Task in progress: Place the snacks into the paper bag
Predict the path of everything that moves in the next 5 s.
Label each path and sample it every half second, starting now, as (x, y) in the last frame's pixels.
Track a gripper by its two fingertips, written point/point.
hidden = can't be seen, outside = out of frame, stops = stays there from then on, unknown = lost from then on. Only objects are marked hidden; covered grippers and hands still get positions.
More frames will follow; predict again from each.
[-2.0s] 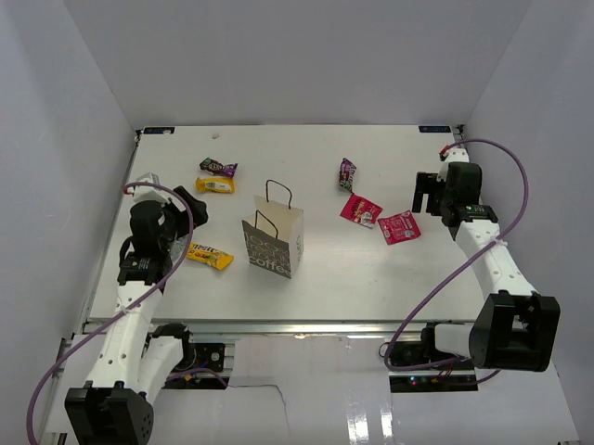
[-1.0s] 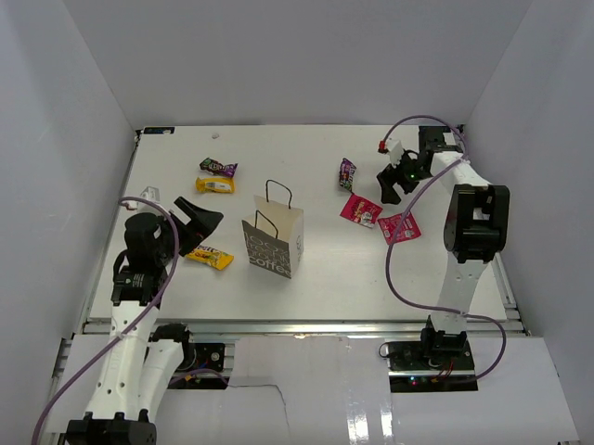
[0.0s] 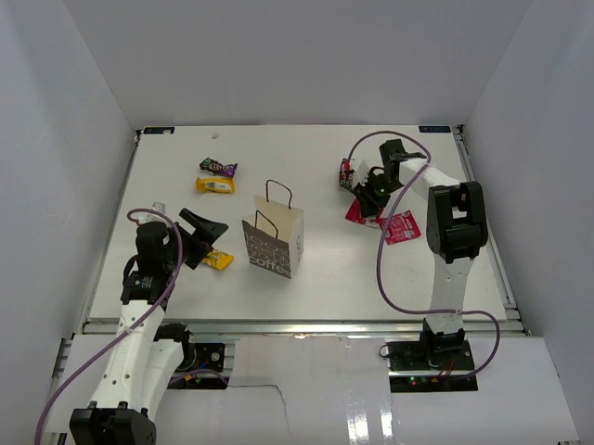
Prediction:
red snack packet: (364, 212) (374, 205) (332, 181) (291, 191) (272, 196) (271, 205) hidden hidden hidden hidden hidden
yellow M&M's packet: (209, 256) (209, 256) (209, 256) (209, 256) (209, 256) (209, 256) (209, 256) (209, 256) (209, 256) (209, 243) (212, 156)
robot's left gripper: (211, 245)/(226, 225) (213, 254)/(226, 233) (213, 254)/(225, 233) (212, 254)/(225, 233) (212, 255)/(225, 233) (212, 255)/(225, 233) (212, 255)/(225, 234) (205, 260)/(220, 236) (197, 261)/(212, 240) (201, 244)/(204, 240) (209, 149)/(213, 148)
robot's right gripper: (363, 216)/(368, 208) (372, 209)/(374, 204) (320, 186)/(319, 176) (281, 196)/(281, 188) (270, 198)/(274, 190) (270, 204)/(275, 195) (268, 218)/(274, 199) (311, 176)/(319, 153) (350, 188)/(361, 170) (364, 189)/(376, 175) (368, 192)/(380, 178)

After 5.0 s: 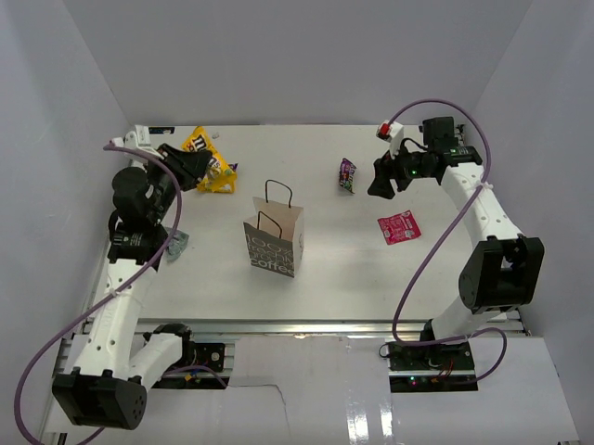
yellow M&M's packet: (208, 156) (260, 159) (265, 181) (263, 183) (263, 176) (270, 176) (274, 179) hidden hidden hidden hidden
robot's left gripper: (206, 153)/(210, 152) (260, 153)/(264, 154) (265, 175)/(269, 176) (264, 178)/(267, 179) (260, 167)/(263, 169) (272, 170)/(275, 172) (273, 178)/(280, 181) (266, 173)/(282, 180) (205, 183)/(232, 179) (195, 222)/(220, 212) (197, 227)/(221, 216)
robot's right gripper: (368, 191)/(380, 178) (372, 200)/(383, 188) (374, 199)/(386, 186) (375, 202)/(386, 190) (374, 203)/(386, 190) (374, 203)/(386, 191) (374, 205)/(386, 192) (377, 209)/(389, 197) (399, 228)/(421, 223) (393, 223)/(409, 219) (394, 223)/(397, 223)

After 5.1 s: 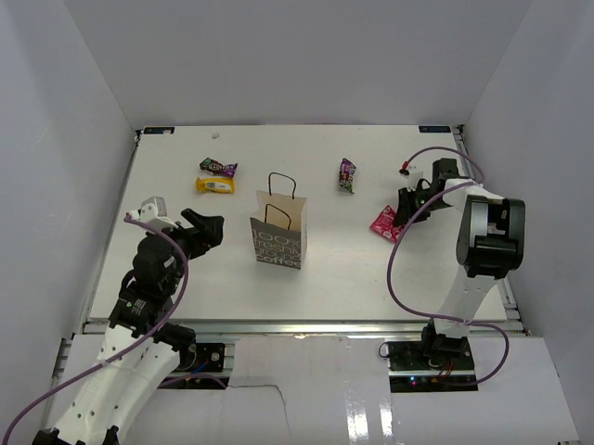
red snack packet: (389, 223) (357, 198) (296, 158) (283, 187) (285, 195) (283, 203) (281, 209) hidden hidden hidden hidden
silver-blue snack packet: hidden hidden hidden hidden hidden hidden hidden hidden (175, 243) (180, 233) (213, 187)
robot's left gripper: (196, 227)/(221, 216) (198, 230)/(222, 219) (198, 231)/(221, 219) (198, 232)/(220, 220) (198, 234)/(220, 222) (198, 235)/(220, 222) (198, 238)/(221, 223) (172, 242)/(195, 221) (157, 250)/(181, 237) (170, 238)/(175, 236) (214, 179)/(219, 178)
robot's right gripper: (394, 224)/(396, 224) (375, 194)/(377, 193) (301, 149)/(302, 146) (290, 182)/(291, 179) (292, 191)/(293, 188) (283, 190)/(284, 187) (282, 211)/(288, 189) (323, 156)/(333, 128) (355, 198)/(365, 179) (359, 199)/(368, 181) (359, 201)/(368, 185)

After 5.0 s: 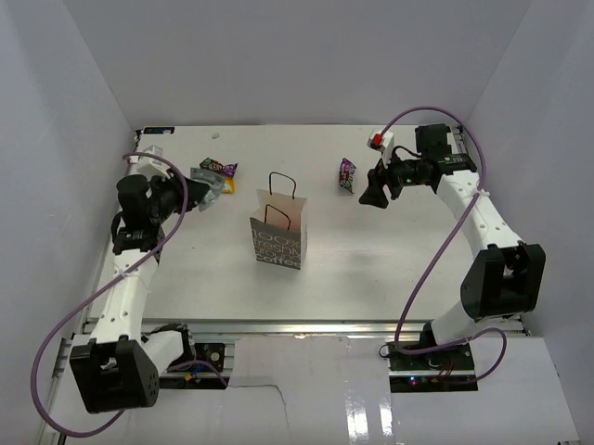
silver-blue snack packet: (208, 187) (271, 185) (284, 184) (283, 224) (283, 225) (283, 225) (283, 225) (283, 225) (283, 225) (283, 225) hidden
purple candy packet: (347, 175) (347, 175) (347, 175) (347, 175) (347, 175) (349, 175) (352, 177) (330, 160) (290, 180) (278, 195) (282, 225)
robot's left gripper: (203, 187)/(207, 185) (269, 181)/(273, 183) (281, 184)/(285, 186) (276, 183)/(287, 189) (242, 165)/(264, 170) (211, 206)/(234, 203) (216, 214)/(238, 209) (216, 214)/(238, 208) (214, 214)/(235, 209) stops
robot's right gripper: (359, 200)/(368, 184) (360, 202)/(370, 187) (361, 203)/(371, 189) (361, 203)/(370, 189) (340, 176)/(360, 173) (340, 168)/(358, 167) (346, 171)/(349, 171) (316, 158)/(316, 153) (275, 183)/(272, 176) (261, 201)/(259, 194) (262, 204)/(260, 194)

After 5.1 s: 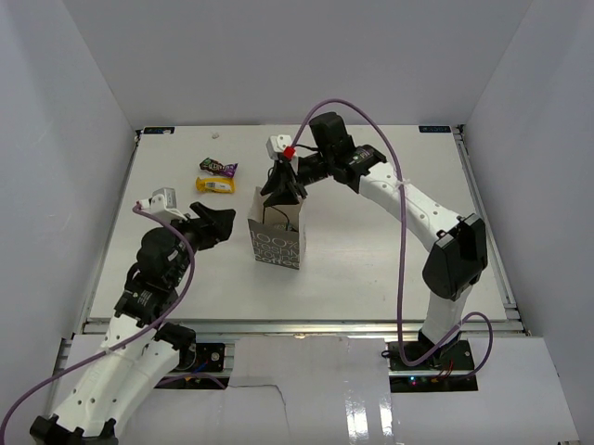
yellow snack packet with barcode: (215, 185) (215, 185) (216, 186) (219, 187) (217, 190) (239, 171) (272, 186) (279, 216) (276, 226) stops
robot's left gripper: (211, 216)/(233, 210) (190, 212)/(207, 190) (202, 191)/(206, 167) (208, 188)/(210, 176) (203, 186)/(205, 182) (235, 158)/(237, 158) (269, 170)/(271, 172) (262, 165)/(273, 168) (207, 158)/(224, 143) (216, 177)/(224, 155) (220, 174)/(225, 159)
robot's right gripper: (262, 204)/(260, 194) (300, 164)/(301, 133) (351, 197)/(361, 178) (353, 198)/(362, 179) (353, 198)/(362, 179) (352, 199)/(362, 180) (353, 204)/(362, 186) (353, 203)/(363, 184) (357, 204)/(369, 186) (372, 184)/(397, 177) (373, 185)/(398, 181)

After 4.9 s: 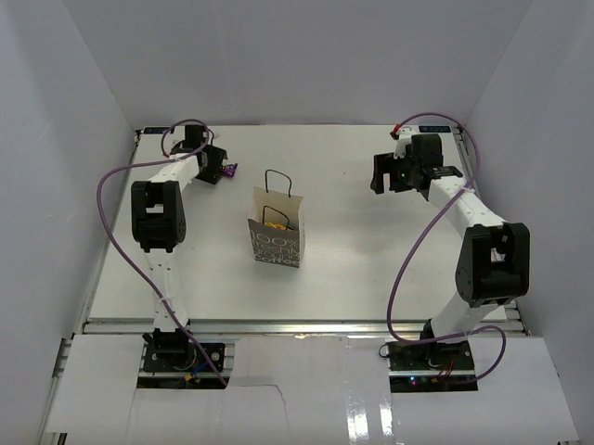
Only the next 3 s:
purple candy packet: (218, 168) (220, 168) (228, 151) (259, 176) (277, 220) stops
robot's left gripper: (219, 176)/(225, 159) (222, 170)/(224, 166) (228, 150)/(230, 150) (259, 180)/(261, 181) (266, 181)/(275, 188) (219, 159)/(244, 166) (176, 192)/(208, 188)
robot's right gripper: (373, 186)/(398, 181) (374, 185)/(400, 181) (365, 188)/(387, 182) (359, 189)/(379, 180) (360, 190)/(380, 180) (371, 182)/(393, 171) (390, 163)/(417, 155)

